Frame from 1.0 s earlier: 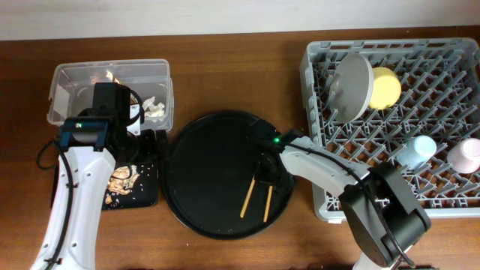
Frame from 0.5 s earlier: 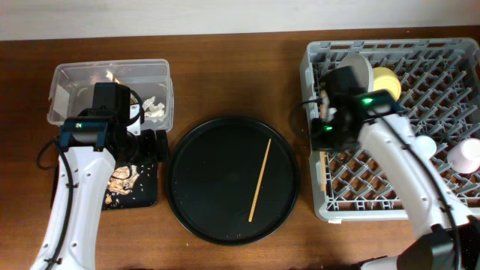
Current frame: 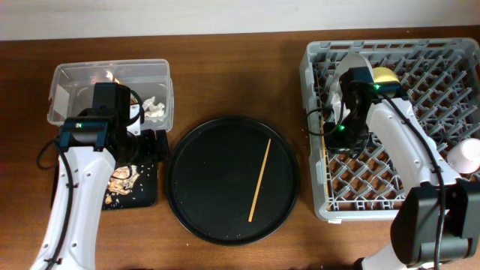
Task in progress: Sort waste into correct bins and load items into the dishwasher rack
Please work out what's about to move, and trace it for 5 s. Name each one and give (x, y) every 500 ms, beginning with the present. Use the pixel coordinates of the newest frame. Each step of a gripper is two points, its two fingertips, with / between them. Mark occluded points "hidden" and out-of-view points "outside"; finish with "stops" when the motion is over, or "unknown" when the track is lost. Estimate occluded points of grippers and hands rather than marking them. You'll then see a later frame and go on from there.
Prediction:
wooden chopstick: (259, 180) (259, 180) (259, 180) (273, 169) (308, 149) (336, 157) (331, 157) stops
robot's left gripper: (128, 160)/(166, 152) (128, 160)/(166, 152) (128, 160)/(166, 152) (128, 160)/(167, 152) (128, 160)/(166, 152) (128, 160)/(167, 152) (127, 164)/(166, 156) (110, 188)/(153, 179) (105, 190)/(150, 182) stops
robot's right gripper: (331, 152)/(338, 152) (298, 141)/(310, 140) (254, 182)/(266, 182) (263, 184)/(264, 184) (326, 140)/(326, 140) (333, 151)/(342, 151) (345, 140)/(361, 141) (336, 175)/(374, 172) (341, 179)/(380, 176) (340, 186)/(380, 181) (336, 166)/(378, 158)

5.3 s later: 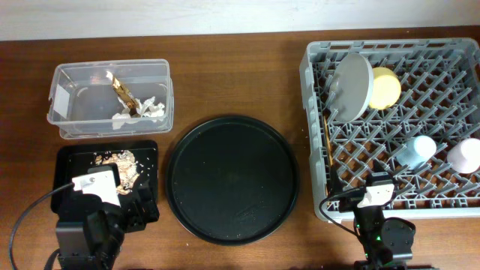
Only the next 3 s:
robot's left gripper: (106, 191)/(150, 182) (106, 191)/(150, 183) (106, 191)/(150, 183) (120, 176)/(159, 171) stops

